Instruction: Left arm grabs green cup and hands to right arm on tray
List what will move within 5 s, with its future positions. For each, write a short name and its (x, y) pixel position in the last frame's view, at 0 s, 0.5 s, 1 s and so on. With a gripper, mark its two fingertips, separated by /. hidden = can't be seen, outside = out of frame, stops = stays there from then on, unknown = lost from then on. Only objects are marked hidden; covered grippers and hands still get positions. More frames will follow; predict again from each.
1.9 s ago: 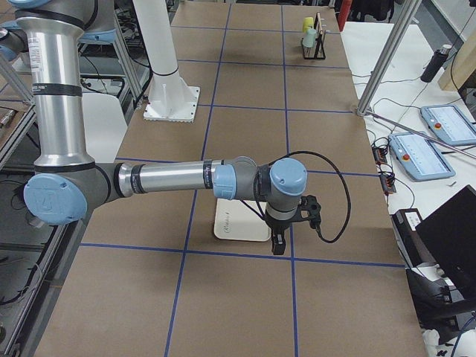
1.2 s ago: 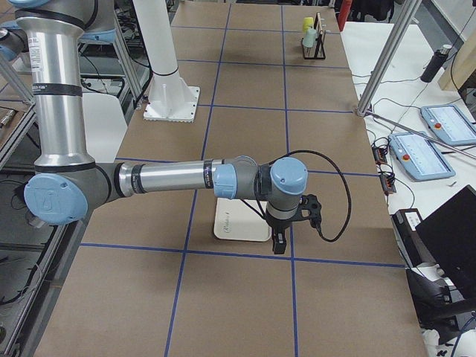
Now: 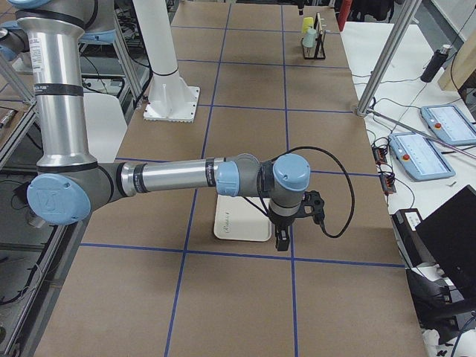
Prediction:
pale green cup: (309, 38) (309, 38) (309, 38) (309, 38) (309, 38) (309, 38) (309, 38) (310, 36) (311, 35) (313, 31) (315, 25)
robot's left gripper: (301, 12)/(300, 18) (304, 23)/(304, 29) (306, 27)/(307, 34) (306, 30)/(309, 38) (306, 34)/(308, 42) (306, 35)/(308, 44) (307, 36)/(309, 44) (308, 35)/(310, 42) (310, 35)/(311, 41) (313, 28)/(315, 34) (314, 21)/(316, 26)

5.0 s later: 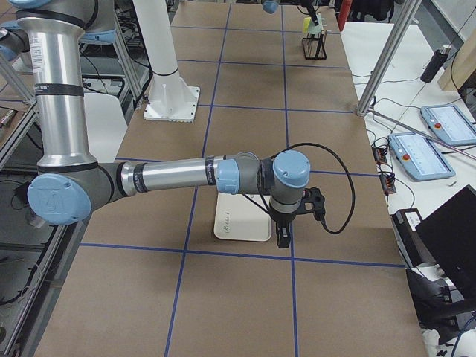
pale green cup: (315, 25) (310, 26) (305, 28) (300, 31) (296, 37) (293, 38) (288, 38) (277, 34) (267, 29) (260, 22) (256, 22)
robot's left gripper: (314, 22)/(316, 27) (312, 13)/(315, 18) (305, 22)/(310, 24) (296, 37)/(302, 36) (294, 38)/(300, 37) (291, 40)/(298, 38) (283, 46)/(291, 42) (270, 43)/(279, 38) (263, 30)/(275, 24) (256, 23)/(268, 17) (251, 25)/(264, 20)
robot's right gripper: (277, 217)/(281, 243) (283, 213)/(290, 238) (282, 187)/(288, 212) (291, 153)/(295, 179) (301, 120)/(302, 143) (290, 91)/(289, 113) (276, 59)/(276, 81) (266, 32)/(264, 55) (259, 20)/(256, 42) (255, 14)/(253, 36) (252, 14)/(250, 35)

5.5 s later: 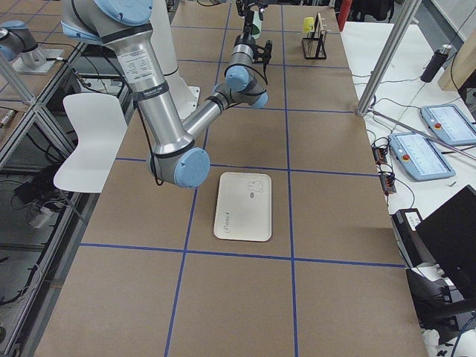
pale green cup: (253, 26) (247, 29) (247, 29) (247, 30) (247, 30) (247, 31) (247, 32) (256, 39) (277, 54) (295, 74) (299, 116)
robot's left gripper: (249, 28)/(261, 23) (243, 33)/(256, 28) (242, 36)/(255, 32) (243, 36)/(255, 32) (243, 36)/(255, 32) (243, 36)/(255, 32) (243, 36)/(255, 32) (240, 35)/(257, 28) (241, 34)/(257, 28) (247, 40)/(261, 33) (265, 45)/(273, 40)
robot's right gripper: (252, 14)/(249, 34) (252, 15)/(249, 36) (252, 17)/(249, 37) (252, 18)/(249, 38) (251, 20)/(249, 35) (251, 22)/(249, 34) (250, 26)/(249, 31) (250, 28)/(250, 29) (261, 36)/(261, 36) (299, 67)/(299, 68) (317, 108)/(317, 109)

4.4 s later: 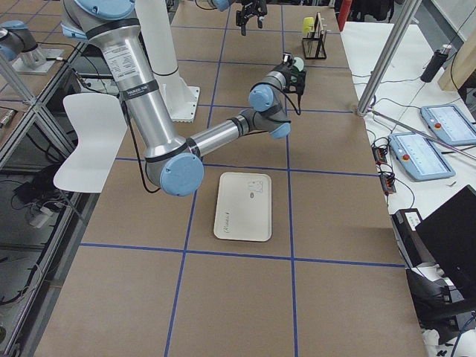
pale green cup: (295, 65) (299, 108) (303, 150) (300, 187) (279, 206) (266, 198) (258, 192) (254, 195) (249, 198) stops
robot's left gripper: (245, 38)/(260, 31) (261, 46)/(270, 41) (283, 38)/(286, 37) (290, 26)/(290, 31) (291, 17)/(289, 25) (289, 17)/(288, 25) (285, 15)/(283, 23) (283, 14)/(280, 22) stops
robot's right gripper: (292, 60)/(292, 61) (315, 101)/(315, 102) (317, 141)/(317, 142) (298, 187)/(298, 188) (271, 202)/(272, 203) (258, 193)/(258, 193) (255, 184)/(255, 185) (249, 187)/(250, 188) (247, 190)/(248, 191) (249, 177)/(255, 188) (263, 158)/(274, 175)

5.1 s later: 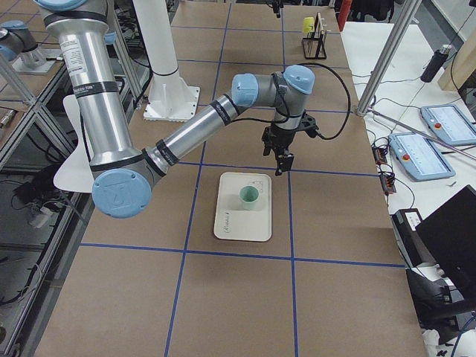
robot's left gripper: (281, 12)/(278, 21) (276, 4)/(271, 12) outside/(267, 2) outside/(265, 2) outside/(266, 1) stops
robot's right gripper: (265, 157)/(277, 175) (275, 171)/(286, 191) (268, 186)/(275, 210) (253, 206)/(257, 232) (250, 224)/(255, 251) (254, 225)/(257, 251) (255, 224)/(258, 251) stops

